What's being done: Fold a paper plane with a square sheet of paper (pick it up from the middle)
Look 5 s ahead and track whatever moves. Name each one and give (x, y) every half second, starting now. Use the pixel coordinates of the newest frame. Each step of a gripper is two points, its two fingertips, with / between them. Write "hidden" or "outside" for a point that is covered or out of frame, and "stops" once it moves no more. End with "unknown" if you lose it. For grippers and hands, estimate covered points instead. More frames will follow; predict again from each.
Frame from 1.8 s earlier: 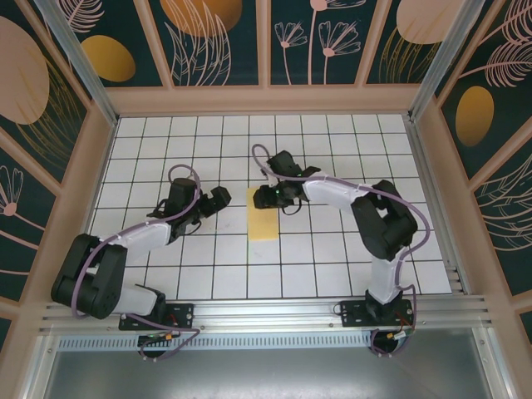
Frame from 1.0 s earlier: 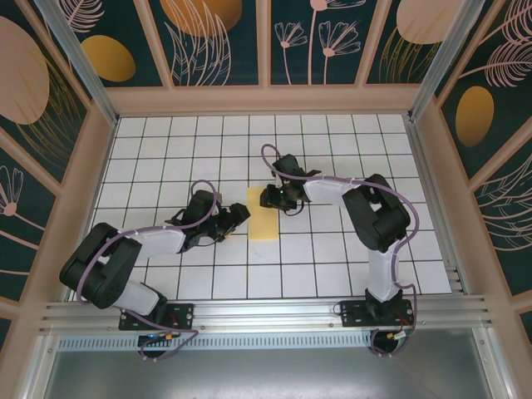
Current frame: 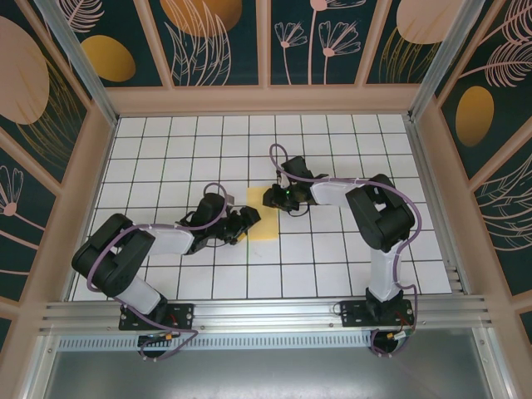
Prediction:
robot's left gripper: (249, 231)/(261, 219) (254, 227)/(263, 217) (257, 219)/(265, 211) (259, 217)/(266, 209) (258, 216)/(263, 211) (259, 216)/(263, 212) (259, 216)/(263, 212) (260, 216)/(265, 212) (265, 215)/(269, 212) stops
robot's right gripper: (266, 203)/(272, 205) (268, 204)/(272, 206) (268, 205)/(272, 206) (267, 207)/(271, 209) (273, 201)/(278, 203) (269, 210)/(275, 212) (269, 215)/(275, 217) (272, 218)/(273, 218) stops

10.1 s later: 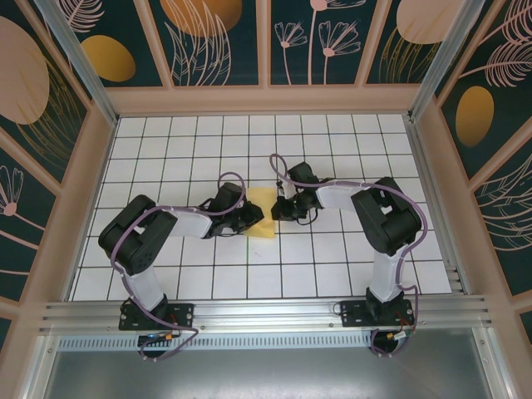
robot's left gripper: (259, 218)/(262, 216) (254, 215)/(259, 212) (246, 210)/(253, 206) (257, 210)/(260, 209) (256, 214)/(258, 214) stops
robot's right gripper: (273, 218)/(274, 218) (274, 218)/(274, 218) (274, 218)/(274, 218) (274, 218)/(274, 218) (273, 217)/(274, 217) (267, 221)/(267, 221) (265, 229)/(266, 229) (267, 230)/(267, 230) (269, 234)/(269, 234) (272, 238)/(272, 238) (264, 228)/(265, 228)

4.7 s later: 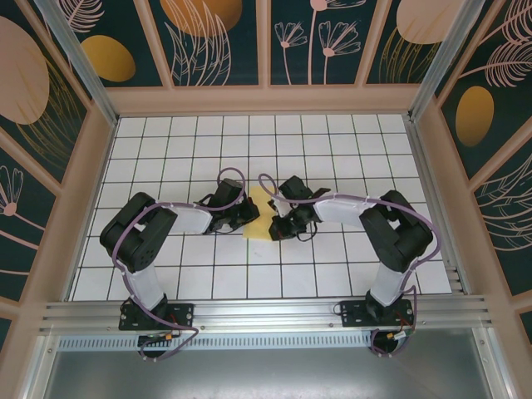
robot's left gripper: (256, 214)/(257, 214) (256, 214)/(257, 214) (257, 214)/(257, 214) (256, 214)/(257, 214) (257, 214)/(257, 214) (263, 216)/(263, 215) (267, 225)/(267, 225) (264, 223)/(265, 223) (250, 212)/(251, 212) (234, 201)/(235, 200) (230, 200)/(238, 195)
robot's right gripper: (272, 238)/(273, 238) (263, 228)/(263, 228) (268, 233)/(268, 233) (275, 238)/(275, 238) (273, 235)/(273, 235) (273, 235)/(273, 235) (273, 235)/(273, 235) (274, 237)/(274, 237) (274, 237)/(274, 237) (273, 234)/(273, 234) (275, 196)/(282, 198)

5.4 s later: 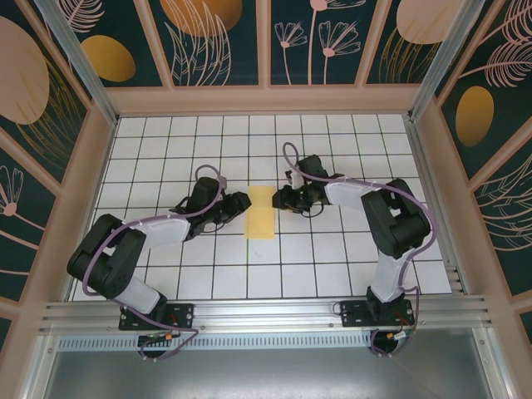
yellow folded paper: (261, 213) (260, 212) (259, 212) (260, 212) (262, 211) (263, 211) (263, 210) (264, 210) (262, 205) (245, 181) (213, 164)
robot's left gripper: (241, 208)/(250, 202) (248, 215)/(256, 209) (248, 218)/(256, 210) (250, 218)/(259, 211) (255, 217)/(260, 213) (255, 216)/(261, 211) (257, 213)/(263, 209) (259, 212)/(264, 208) (263, 209)/(263, 209) (244, 172)/(245, 172) (225, 167)/(226, 167)
robot's right gripper: (273, 205)/(280, 207) (269, 210)/(275, 212) (270, 212)/(271, 212) (273, 212)/(274, 212) (274, 212)/(274, 212) (278, 211)/(278, 211) (278, 210)/(278, 210) (279, 210)/(279, 211) (281, 195)/(292, 199) (308, 171)/(331, 178) (322, 171)/(344, 182)

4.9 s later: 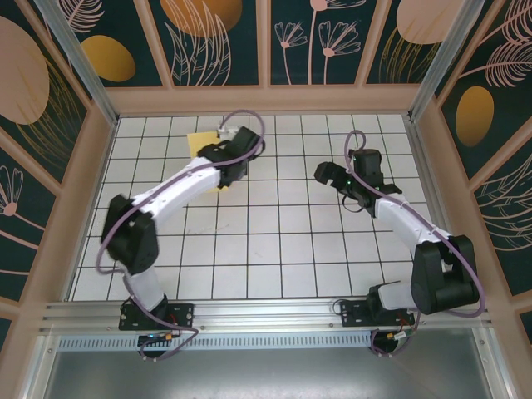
yellow folded paper: (209, 160) (229, 177) (252, 185) (252, 189) (250, 192) (250, 194) (254, 197) (261, 202) (268, 206) stops
robot's left gripper: (224, 160)/(225, 160) (241, 183)/(241, 183) (250, 194)/(255, 196) (262, 184)/(284, 186) (205, 200)/(229, 190) (192, 204)/(214, 191) (208, 201)/(224, 192) (250, 196)/(253, 194) (263, 198)/(265, 197) (259, 202)/(261, 201) (259, 202)/(261, 201)
robot's right gripper: (320, 172)/(342, 182) (333, 170)/(353, 183) (337, 170)/(357, 184) (332, 174)/(349, 186) (266, 188)/(274, 190) (237, 196)/(245, 196) (257, 214)/(263, 212) (279, 200)/(290, 203) (280, 208)/(291, 214) (275, 217)/(286, 223) (272, 222)/(283, 227)

